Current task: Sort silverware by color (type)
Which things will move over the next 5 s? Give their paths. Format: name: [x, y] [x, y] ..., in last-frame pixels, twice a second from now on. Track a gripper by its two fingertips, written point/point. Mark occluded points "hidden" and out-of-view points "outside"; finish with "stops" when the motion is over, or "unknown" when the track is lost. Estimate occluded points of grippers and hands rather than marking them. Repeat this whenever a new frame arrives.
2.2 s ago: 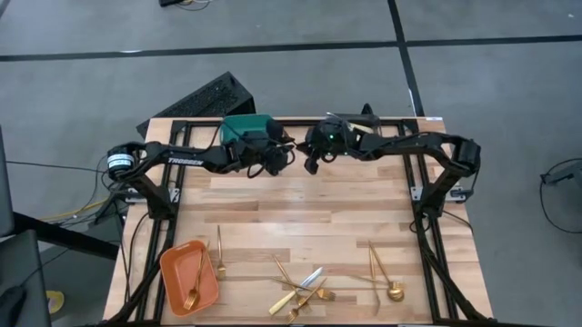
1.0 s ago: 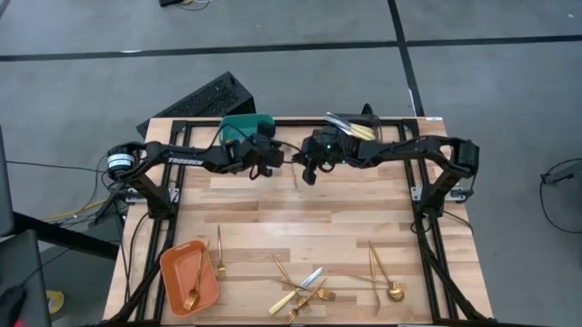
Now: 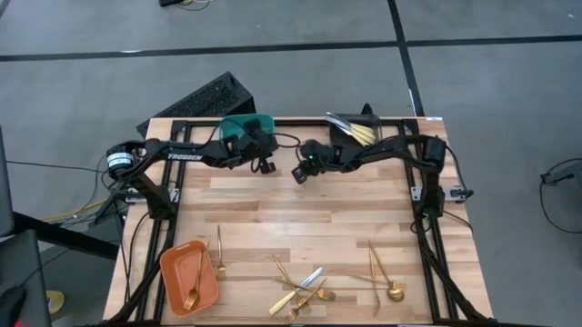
gold spoon: hidden [312, 163] [316, 165] [319, 166] [326, 163] [320, 160] [315, 161] [311, 164] [308, 166] hidden [246, 139]
robot's left gripper: [273, 140]/[274, 143] [265, 141]/[267, 146] [267, 141]/[269, 145] [265, 144]/[266, 148] [265, 142]/[267, 146] [285, 145]/[286, 149] [300, 157]/[300, 163] [305, 152]/[304, 159] [298, 151]/[298, 151] [262, 131]/[262, 131] [228, 128]/[228, 128]
robot's right gripper: [298, 167]/[301, 165] [304, 178]/[307, 175] [323, 170]/[327, 167] [316, 167]/[325, 162] [320, 169]/[325, 166] [319, 166]/[320, 165] [314, 164]/[315, 162] [308, 168]/[308, 166] [307, 165]/[309, 161] [309, 158]/[314, 151] [309, 160]/[315, 151]

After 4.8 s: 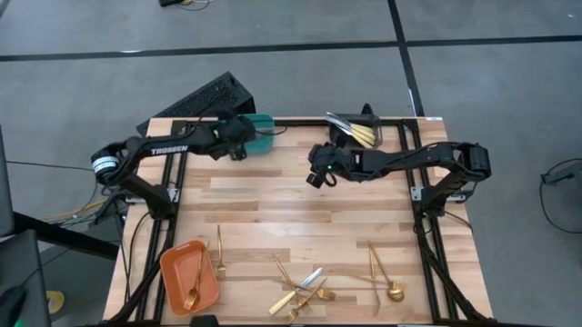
robot's left gripper: [239, 127]/[239, 127] [230, 131]/[230, 133] [228, 129]/[232, 138] [251, 154]/[256, 165] [259, 208]/[262, 220] [247, 226]/[252, 238] [265, 211]/[269, 223] [269, 195]/[275, 206] stops
robot's right gripper: [308, 160]/[314, 150] [309, 160]/[315, 151] [318, 171]/[324, 162] [331, 191]/[335, 185] [343, 214]/[345, 210] [370, 235]/[372, 233] [359, 218]/[362, 214] [374, 231]/[376, 228] [384, 260]/[389, 253] [383, 272]/[388, 265] [384, 279]/[389, 272]

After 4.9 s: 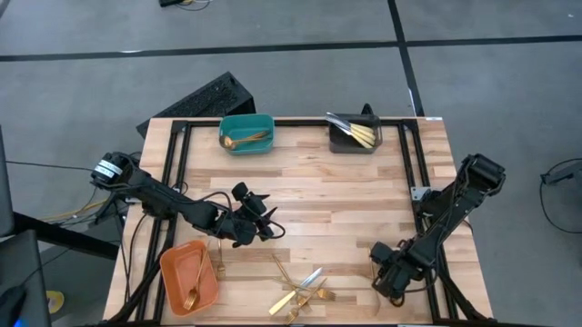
gold spoon: [386, 277] [385, 280] [368, 239] [347, 221] [333, 214] [330, 210] [319, 202] [292, 176] [266, 146] [253, 141] [246, 140]
robot's left gripper: [271, 196]/[277, 207] [271, 196]/[277, 207] [271, 197]/[277, 208] [292, 203]/[297, 215] [318, 211]/[319, 224] [329, 203]/[331, 216] [333, 205]/[333, 208] [290, 171]/[290, 171] [238, 133]/[238, 133] [219, 124]/[219, 124] [226, 124]/[226, 126]
robot's right gripper: [385, 277]/[389, 271] [381, 276]/[386, 270] [370, 240]/[370, 239] [343, 210]/[343, 209] [330, 211]/[331, 210] [330, 205]/[331, 204] [327, 204]/[328, 203] [323, 194]/[328, 188] [320, 203]/[325, 196] [328, 194]/[333, 189] [340, 195]/[345, 189]

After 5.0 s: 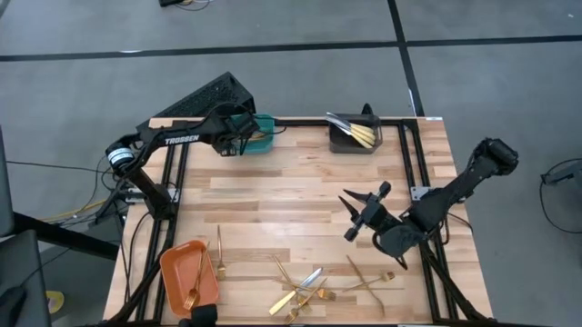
gold fork: [370, 282] [370, 282] [370, 282] [370, 282] [370, 282] [372, 282] hidden [335, 210] [328, 213] [315, 213] [267, 209]
robot's left gripper: [226, 124]/[226, 126] [235, 133]/[235, 136] [236, 142]/[241, 154] [260, 202]/[262, 215] [274, 211]/[277, 225] [277, 211]/[281, 224] [278, 202]/[283, 215] [291, 201]/[294, 216] [316, 200]/[319, 213] [322, 210]/[322, 211] [274, 168]/[274, 168]
robot's right gripper: [340, 195]/[345, 189] [338, 199]/[343, 192] [316, 222]/[319, 214] [338, 248]/[339, 242] [381, 278]/[381, 271] [378, 283]/[377, 276] [351, 237]/[351, 236] [336, 207]/[337, 206] [325, 209]/[326, 208] [321, 215]/[323, 213] [325, 187]/[331, 181]

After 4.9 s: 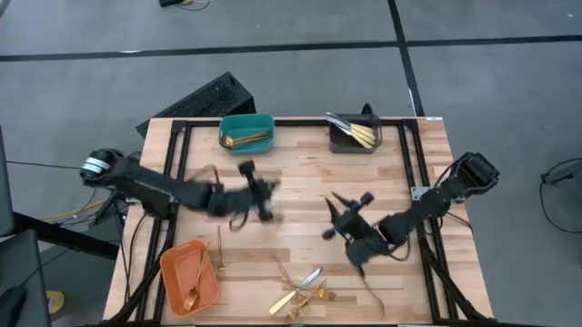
gold fork: [272, 203] [249, 230] [226, 256] [204, 282] [204, 282] [204, 285] [204, 292] [205, 294] hidden hidden hidden
gold fork: [220, 253] [220, 253] [220, 253] [220, 253] [220, 253] [220, 253] [220, 253] [234, 253] hidden hidden hidden
gold fork: [195, 281] [195, 281] [195, 281] [195, 281] [195, 281] [195, 284] [196, 292] [197, 295] hidden hidden hidden
orange plastic bin: [189, 278] [189, 278] [189, 278] [189, 278] [189, 278] [189, 281] [188, 289] stops
robot's left gripper: [281, 180]/[281, 180] [227, 193]/[227, 193] [210, 250]/[210, 251] [196, 253]/[203, 260] [224, 230]/[232, 237] [219, 236]/[226, 243] [217, 251]/[224, 258] [232, 255]/[234, 257] [225, 259]/[225, 259] [185, 271]/[184, 272] [183, 280]/[181, 283]
robot's right gripper: [326, 197]/[332, 191] [335, 161]/[340, 157] [327, 186]/[331, 180] [328, 196]/[332, 190] [332, 200]/[336, 195] [335, 200]/[339, 195] [332, 205]/[336, 199] [332, 205]/[336, 199] [330, 205]/[334, 199] stops

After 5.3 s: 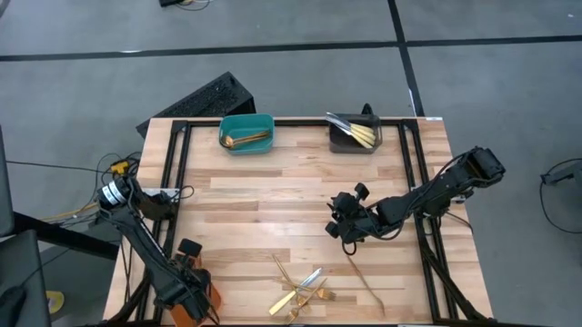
gold fork: hidden hidden hidden hidden hidden [206, 254] [206, 254] [206, 254] [206, 254] [207, 252] [216, 241]
gold fork: hidden hidden hidden [213, 248] [209, 244] [202, 243] [202, 243] [202, 243] [202, 243] [203, 240] [206, 229]
gold fork: hidden hidden hidden hidden hidden [204, 257] [204, 257] [204, 257] [204, 257] [205, 255] [211, 243]
orange plastic bin: [188, 291] [192, 278] [197, 259] [197, 257] [198, 252] [198, 245] [198, 245] [198, 245] [198, 245] [200, 243] [206, 232]
robot's left gripper: [179, 268]/[175, 276] [185, 251]/[183, 254] [225, 234]/[224, 235] [261, 256]/[261, 258] [219, 282]/[219, 284] [179, 282]/[180, 284] [221, 259]/[221, 259] [239, 209]/[239, 209] [234, 211]/[234, 211] [228, 229]/[228, 229] [216, 202]/[216, 202]

